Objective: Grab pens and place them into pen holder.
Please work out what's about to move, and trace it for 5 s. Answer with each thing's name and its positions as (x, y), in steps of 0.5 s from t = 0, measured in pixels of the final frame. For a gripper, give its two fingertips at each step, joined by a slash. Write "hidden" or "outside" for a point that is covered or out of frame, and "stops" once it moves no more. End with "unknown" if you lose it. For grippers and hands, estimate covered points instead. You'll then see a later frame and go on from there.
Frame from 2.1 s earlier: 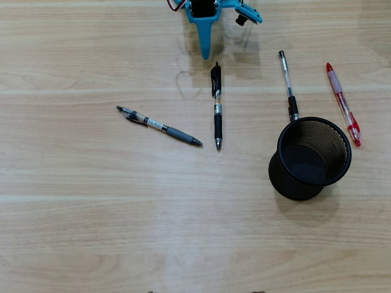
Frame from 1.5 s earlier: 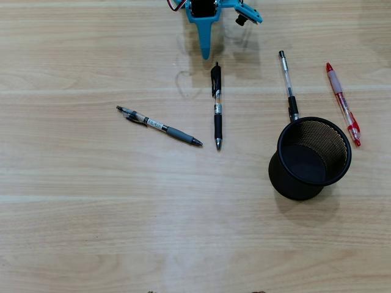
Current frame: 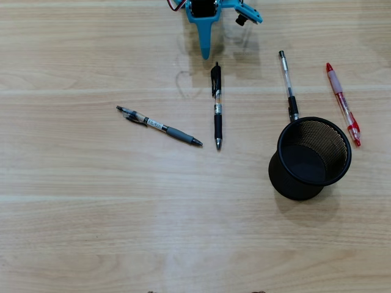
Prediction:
gripper: (205, 52)/(205, 56) (205, 52)/(205, 56) (202, 52)/(202, 57) (195, 53)/(193, 60) (194, 54)/(192, 61) (202, 63)/(201, 72) (210, 69)/(209, 78) (189, 70)/(184, 76) (170, 76)/(161, 85) (161, 101)/(149, 115) (159, 116)/(147, 132)

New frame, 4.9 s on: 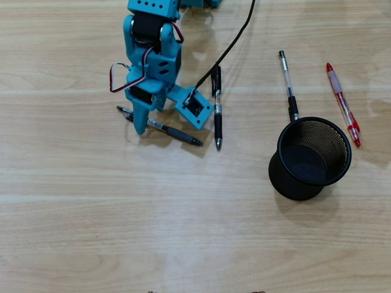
gray grip pen: (159, 126) (158, 126) (157, 113) (185, 78) (291, 70) (321, 127) (322, 147) (316, 158) (312, 167) stops
gripper: (160, 113)/(148, 128) (156, 124)/(152, 128) (154, 111)/(151, 113) (174, 73)/(170, 75) (290, 73)/(285, 74) (316, 134)/(311, 136) (330, 151)/(325, 153) (338, 154)/(324, 160) (306, 140)/(293, 145) (214, 77)/(204, 84) (215, 94)/(205, 101)

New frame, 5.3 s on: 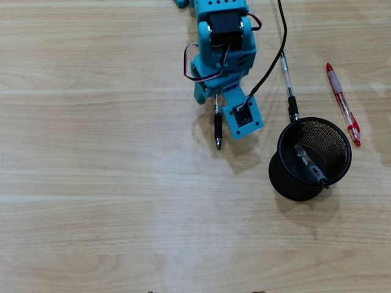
black click pen: (218, 106) (216, 106) (219, 109) (209, 118) (294, 109) (333, 137) (337, 164) (326, 165) stops
gripper: (224, 94)/(211, 101) (224, 98)/(209, 104) (223, 105)/(220, 106) (206, 123)/(202, 124) (297, 106)/(291, 108) (363, 148)/(358, 151) (341, 164)/(337, 166) (343, 161)/(329, 170) (278, 61)/(265, 70) (291, 77)/(279, 84) (295, 78)/(283, 84)

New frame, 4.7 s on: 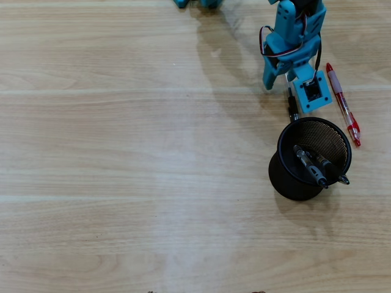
clear capped pen: (289, 90) (289, 90) (310, 95) (332, 92) (375, 82) (370, 139) (323, 158) (300, 166) stops
gripper: (290, 80)/(278, 86) (296, 76)/(284, 83) (306, 88)/(304, 90) (315, 91)/(313, 92) (381, 88)/(377, 90) (381, 143)/(377, 145) (324, 160)/(320, 161) (334, 151)/(314, 159) (363, 100)/(355, 109) (323, 56)/(315, 64) (367, 74)/(348, 88)

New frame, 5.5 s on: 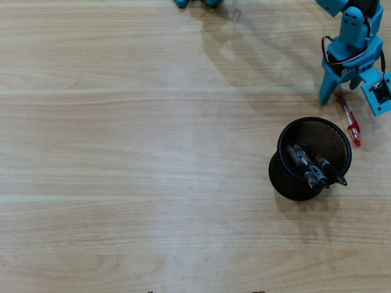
red pen: (343, 104) (353, 105) (364, 105) (361, 118) (341, 148) (331, 147) (332, 139) stops
gripper: (358, 88)/(340, 100) (360, 96)/(357, 98) outside (368, 136)/(363, 138) (338, 150)/(333, 152) (328, 151)/(319, 155) (330, 136)/(315, 141) (286, 100)/(283, 105) (236, 65)/(238, 69) (210, 51)/(210, 51) (189, 51)/(189, 51)

